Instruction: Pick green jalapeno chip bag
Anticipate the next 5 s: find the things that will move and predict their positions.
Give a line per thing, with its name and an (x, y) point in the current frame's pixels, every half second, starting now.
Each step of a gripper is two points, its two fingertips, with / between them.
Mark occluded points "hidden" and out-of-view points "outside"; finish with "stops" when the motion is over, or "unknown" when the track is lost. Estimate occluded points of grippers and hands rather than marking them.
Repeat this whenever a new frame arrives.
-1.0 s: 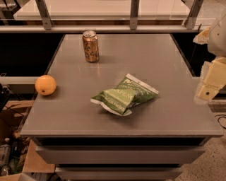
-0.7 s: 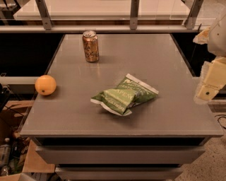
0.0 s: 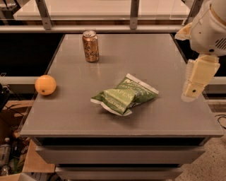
green jalapeno chip bag: (125, 95) (125, 95) (125, 95) (125, 95) (125, 95) (125, 95) (125, 95) (125, 97) (125, 97) (124, 94) (125, 85)
robot gripper: (187, 100)/(176, 37) (172, 102)/(151, 43) (165, 106)/(137, 55) (159, 111)/(128, 65) (154, 115)/(121, 72) (150, 116)/(117, 76) (144, 115)/(115, 81) (136, 106)/(119, 87) (135, 100)/(121, 88) (135, 95)/(122, 85) (136, 87)/(123, 76)

